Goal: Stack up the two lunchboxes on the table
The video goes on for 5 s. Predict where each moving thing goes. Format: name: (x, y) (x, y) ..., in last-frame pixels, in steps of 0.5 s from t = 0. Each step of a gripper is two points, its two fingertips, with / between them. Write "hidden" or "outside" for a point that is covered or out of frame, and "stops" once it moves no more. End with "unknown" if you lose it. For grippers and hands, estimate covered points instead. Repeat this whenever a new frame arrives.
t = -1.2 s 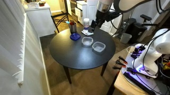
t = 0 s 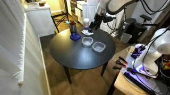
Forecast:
larger clear plastic lunchbox: (99, 47) (99, 47) (99, 47) (99, 47) (99, 47) (99, 47) (99, 47) (99, 47) (97, 46) (98, 47) (98, 43)
black robot gripper: (90, 32)/(96, 30) (90, 34)/(95, 32) (90, 36)/(94, 35) (89, 36)/(94, 35) (89, 41)/(94, 40) (88, 47)/(94, 45) (90, 48)/(95, 46) (91, 49)/(95, 47) (91, 49)/(92, 48) (92, 49)/(93, 49) (92, 44)/(92, 44)

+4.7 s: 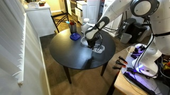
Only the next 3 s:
larger clear plastic lunchbox: (98, 48) (97, 40) (95, 34) (92, 32) (88, 34) (87, 37) (87, 40)
black robot gripper: (92, 50)/(93, 49) (91, 42)/(92, 41) (90, 34)/(90, 34) (86, 33)/(87, 32) (82, 34)/(83, 34) (81, 37)/(82, 36) (81, 38)/(82, 38)

